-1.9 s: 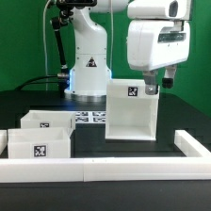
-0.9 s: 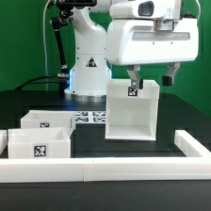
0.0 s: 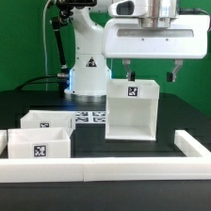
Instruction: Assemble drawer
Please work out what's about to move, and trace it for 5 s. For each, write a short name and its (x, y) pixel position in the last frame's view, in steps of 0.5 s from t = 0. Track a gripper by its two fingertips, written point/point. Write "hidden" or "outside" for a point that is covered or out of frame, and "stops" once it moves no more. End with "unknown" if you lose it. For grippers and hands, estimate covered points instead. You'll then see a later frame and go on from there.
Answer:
white drawer housing: (132, 109) (132, 109) (132, 109) (132, 109) (132, 109) (130, 109) (133, 112) (141, 117) (143, 118) (142, 120) (141, 123)
gripper: (135, 81)/(168, 81) (134, 75)/(165, 75) (136, 81)/(166, 81) (140, 88)/(169, 88) (151, 89)/(158, 89) (154, 89)/(155, 89) (154, 90)/(156, 90) (167, 95)/(168, 95) (167, 95)/(168, 95) (167, 95)/(169, 95) (167, 98)/(169, 98)

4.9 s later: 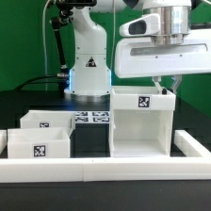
white drawer housing: (142, 122) (139, 127) (137, 126) (134, 123) (141, 121) (150, 121) (158, 124) (163, 126) (167, 129) stops
gripper: (167, 98)/(169, 98) (164, 102)/(166, 102) (164, 102)/(166, 102) (165, 103)/(167, 103) (169, 101)/(171, 101) (173, 101)/(175, 101) (178, 104)/(179, 105) (181, 109)/(182, 109) (185, 111)/(186, 111) (183, 112)/(189, 113) (173, 108)/(197, 109)

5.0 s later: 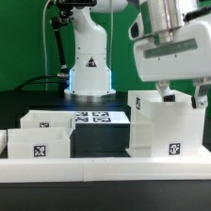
gripper: (173, 108)/(197, 109) (163, 83)/(196, 79) (154, 84)/(192, 80) (134, 87)/(174, 81) (104, 91)/(139, 87) (62, 105)/(98, 101) (57, 112)/(91, 107) (47, 133)/(80, 129) (47, 147)/(79, 143) (53, 149)/(73, 146) (62, 148)/(64, 148)

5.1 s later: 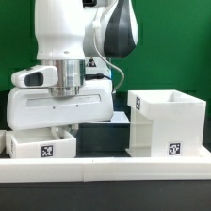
white drawer with knob: (41, 146) (45, 140) (47, 137) (63, 138) (71, 141) (87, 143) (101, 144) (107, 146) (114, 147) (122, 147) (126, 147)
gripper: (62, 148)/(64, 148) (67, 140)/(69, 140) (66, 136)/(68, 135) (70, 138)/(71, 137) (70, 138)/(71, 137) (76, 139)/(76, 138) (91, 142)/(91, 141) (91, 144)/(91, 143) (101, 144)/(101, 144) (103, 146)/(102, 145) (109, 146)/(109, 145)

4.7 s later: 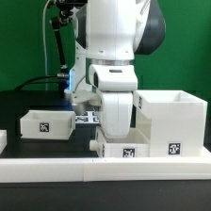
white drawer with knob: (124, 147) (127, 147) (128, 148) (130, 149) (130, 149) (130, 149) (130, 149) (130, 149) (130, 149) (134, 149) (144, 149)
gripper: (106, 146)/(106, 145) (109, 146)/(108, 145) (114, 146)/(114, 145) (116, 146)/(116, 145) (117, 149)/(115, 142) (118, 140)/(115, 130) (101, 129)/(99, 120) (86, 134)/(84, 124) (79, 145)/(75, 134) (98, 155)/(93, 142) (111, 157)/(106, 143)

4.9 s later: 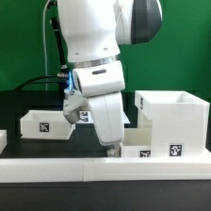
white drawer with knob: (142, 149) (152, 148) (163, 148) (165, 148) stops
gripper: (112, 156)/(107, 143) (118, 158)/(113, 144) (136, 156)/(129, 142) (99, 155)/(97, 140) (70, 138)/(75, 126) (66, 135)/(73, 123) (57, 133)/(77, 122) (55, 131)/(81, 121) (52, 126)/(84, 119) (52, 113)/(83, 109) (55, 112)/(84, 110)

